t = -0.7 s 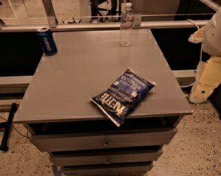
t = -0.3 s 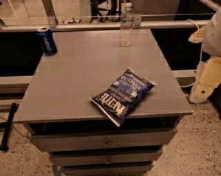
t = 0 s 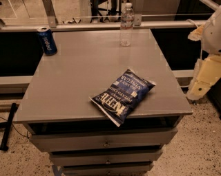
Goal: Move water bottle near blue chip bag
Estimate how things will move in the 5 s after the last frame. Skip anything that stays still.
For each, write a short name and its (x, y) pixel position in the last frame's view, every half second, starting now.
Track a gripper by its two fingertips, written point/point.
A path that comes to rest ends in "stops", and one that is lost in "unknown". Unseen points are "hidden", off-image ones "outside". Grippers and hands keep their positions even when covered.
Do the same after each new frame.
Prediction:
robot gripper with yellow fingers: (190, 97)/(189, 37) (171, 80)/(178, 28) (158, 68)/(170, 21) (149, 60)/(165, 17) (141, 57)/(163, 19) (132, 50)/(156, 19) (121, 45)/(146, 19) (118, 40)/(142, 18) (116, 37)/(137, 19) (116, 34)/(130, 22) (119, 31)/(124, 25)

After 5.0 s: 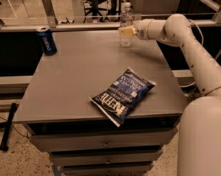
clear plastic water bottle: (126, 26) (131, 25) (136, 30) (141, 39) (141, 48) (139, 51) (136, 53) (135, 54) stops
robot gripper with yellow fingers: (119, 31)/(124, 25) (124, 31)/(129, 25) (129, 38)/(135, 30) (134, 48)/(139, 38) (134, 56)/(138, 46) (132, 59)/(137, 48) (130, 62)/(136, 51) (129, 66)/(136, 51) (129, 73)/(139, 46) (133, 77)/(147, 42) (146, 74)/(162, 40)

